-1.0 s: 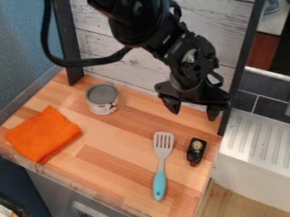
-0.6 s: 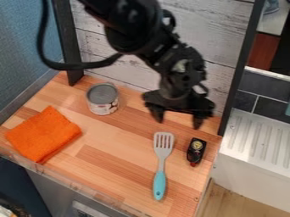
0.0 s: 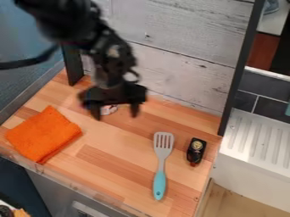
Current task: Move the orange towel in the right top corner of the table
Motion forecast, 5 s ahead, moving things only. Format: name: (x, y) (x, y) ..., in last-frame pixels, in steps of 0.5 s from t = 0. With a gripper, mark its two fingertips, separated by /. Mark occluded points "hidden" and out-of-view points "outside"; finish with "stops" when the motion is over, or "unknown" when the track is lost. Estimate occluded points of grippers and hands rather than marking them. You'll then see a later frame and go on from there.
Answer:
orange towel: (43, 135) (43, 135) (43, 135) (45, 135) (51, 134) (79, 139) (106, 145) (127, 133) (149, 121) (160, 116) (168, 119)
gray spatula with teal handle: (162, 164) (162, 164) (162, 164) (162, 164) (162, 164) (162, 164) (162, 164) (165, 164) (167, 164) stops
black robot gripper: (97, 120)/(135, 117) (52, 123)/(87, 115) (24, 138)/(57, 126) (34, 148)/(63, 136) (42, 145)/(70, 134) (67, 150)/(97, 140) (92, 154)/(122, 149) (114, 142)/(143, 138) (136, 130)/(164, 126) (148, 122)/(176, 119) (154, 113)/(184, 109)

